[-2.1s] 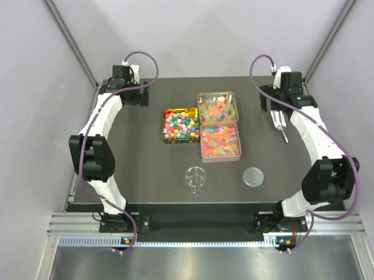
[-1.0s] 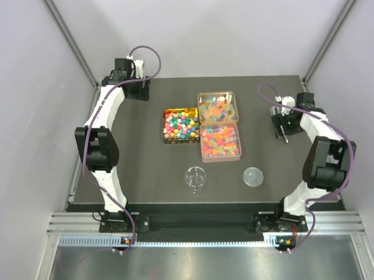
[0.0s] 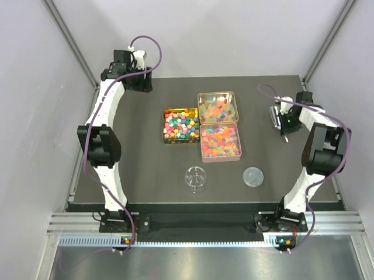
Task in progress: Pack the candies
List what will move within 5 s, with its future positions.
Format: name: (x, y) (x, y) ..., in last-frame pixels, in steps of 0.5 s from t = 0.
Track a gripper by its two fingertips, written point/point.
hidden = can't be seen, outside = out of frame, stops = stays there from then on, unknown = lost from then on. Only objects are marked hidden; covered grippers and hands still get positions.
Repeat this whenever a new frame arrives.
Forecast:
metal scoop: (277, 120) (236, 74) (218, 91) (213, 94) (212, 93) (205, 96) (199, 97) (199, 99) stops
robot's left gripper: (140, 88)/(152, 90) (192, 78)/(198, 82) (198, 76)/(203, 78) (202, 81)/(207, 82) (204, 82)/(204, 82) (190, 88)/(190, 88) (186, 89)/(186, 89) (187, 92)/(187, 92) stops
robot's right gripper: (282, 134)/(283, 134) (249, 88)/(249, 88) (232, 104)/(233, 104) (227, 104)/(227, 104) (228, 103)/(228, 103) (224, 102)/(229, 92) (229, 95)/(237, 83) (220, 105)/(226, 95) (214, 107)/(218, 97) stops

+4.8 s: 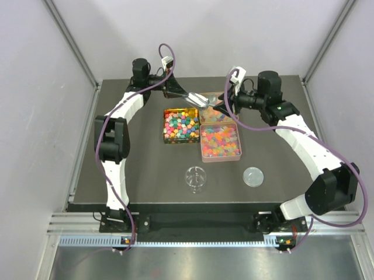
metal scoop: (199, 101) (199, 101) (199, 101) (199, 101) (200, 101) (199, 101) (199, 101) (199, 100) (198, 100) (199, 101) (218, 100)
robot's left gripper: (188, 94)/(188, 94) (188, 94)/(188, 94) (188, 94)/(188, 94) (189, 94)/(189, 94) (189, 96)/(189, 96) (188, 95)/(188, 95) (187, 94)/(187, 94) (187, 94)/(187, 94) (187, 94)/(187, 94) (187, 95)/(186, 92) (182, 90)/(181, 86)
robot's right gripper: (213, 107)/(217, 99) (213, 107)/(216, 102) (210, 105)/(213, 100) (208, 104)/(211, 100) (208, 104)/(210, 100) (208, 105)/(210, 100) (207, 105)/(210, 101) (208, 105)/(210, 101) (210, 104)/(210, 103) (211, 103)/(211, 102) (226, 106)/(226, 104)

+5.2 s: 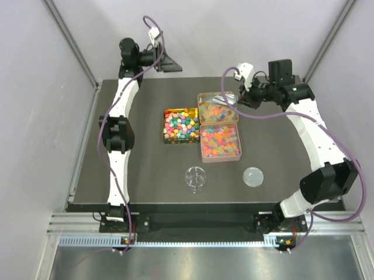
metal scoop: (227, 100) (232, 91) (238, 96) (238, 104) (238, 116) (237, 133) (237, 145) (236, 148) (231, 152) (224, 149) (217, 146)
robot's left gripper: (182, 69)/(181, 67) (163, 35)/(179, 43) (163, 90)/(176, 90) (172, 91)/(180, 91) (181, 100)/(189, 100) (175, 95)/(184, 96) (168, 98)/(177, 99) (165, 94)/(175, 96) (165, 93)/(175, 94) (165, 95)/(175, 96) (163, 98)/(173, 100)
robot's right gripper: (237, 101)/(238, 100) (240, 86)/(240, 85) (246, 96)/(246, 95) (243, 99)/(243, 98) (242, 114)/(242, 113) (241, 141)/(242, 140) (239, 141)/(240, 140) (242, 146)/(242, 145) (242, 156)/(243, 155) (237, 154)/(238, 153) (232, 154)/(233, 153)

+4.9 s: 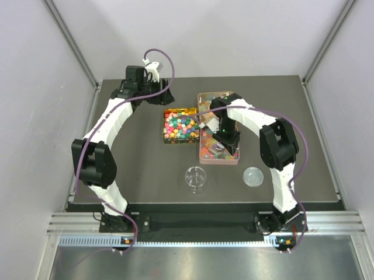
metal scoop: (217, 146) (216, 142) (215, 135) (218, 131) (221, 142) (216, 152) (212, 162) (204, 165) (200, 169) (198, 172) (195, 151)
robot's left gripper: (164, 98)/(174, 100) (161, 101)/(171, 103) (159, 100)/(170, 103) (154, 98)/(165, 101) (141, 95)/(153, 98) (130, 104)/(143, 105) (126, 101)/(140, 103) (125, 105)/(139, 106) (121, 108)/(135, 109) (119, 107)/(133, 108) (142, 103)/(149, 105)
robot's right gripper: (233, 154)/(233, 153) (232, 156)/(233, 155) (229, 148)/(230, 147) (234, 138)/(235, 137) (245, 145)/(245, 143) (242, 149)/(241, 148) (231, 150)/(230, 149) (229, 149)/(228, 148) (226, 148)/(225, 147) (229, 151)/(228, 150) (221, 133)/(220, 132)

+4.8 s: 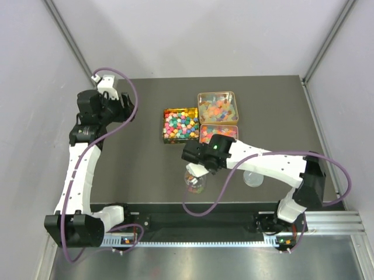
metal scoop: (199, 170) (190, 128) (189, 124) (186, 118) (189, 114) (195, 103) (192, 101) stops
robot's left gripper: (123, 107)/(137, 108) (154, 97)/(159, 97) (165, 105)/(167, 103) (174, 110)/(176, 109) (180, 113)/(180, 113) (184, 102)/(184, 102) (178, 100)/(178, 100) stops
robot's right gripper: (229, 148)/(228, 147) (222, 128)/(222, 127) (215, 127)/(216, 126) (210, 122)/(210, 120) (211, 119)/(211, 117) (211, 108)/(211, 106) (213, 116)/(216, 106) (212, 116)/(217, 105) (212, 106)/(216, 96) (207, 102)/(210, 94) (206, 103)/(208, 96)

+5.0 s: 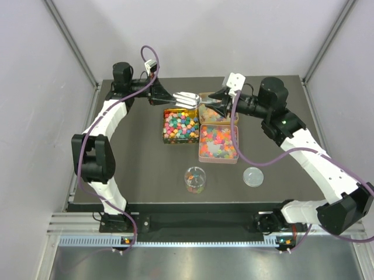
metal scoop: (190, 100) (190, 100) (190, 100) (190, 100) (190, 100) (203, 94) (218, 84) (230, 88) (232, 106) stops
robot's left gripper: (176, 99)/(176, 99) (176, 99)/(176, 99) (176, 99)/(176, 99) (176, 99)/(176, 99) (176, 99)/(176, 99) (176, 96)/(173, 87) (179, 77)/(178, 72) (155, 48)/(171, 50) (174, 86)/(188, 88) (176, 80)/(190, 83) (183, 82)/(195, 85)
robot's right gripper: (206, 103)/(209, 96) (203, 105)/(205, 98) (203, 103)/(204, 98) (201, 103)/(202, 100) (201, 101)/(201, 100) (206, 91)/(207, 89) (233, 93)/(234, 92) (234, 86)/(235, 84) (235, 106)/(236, 105) stops

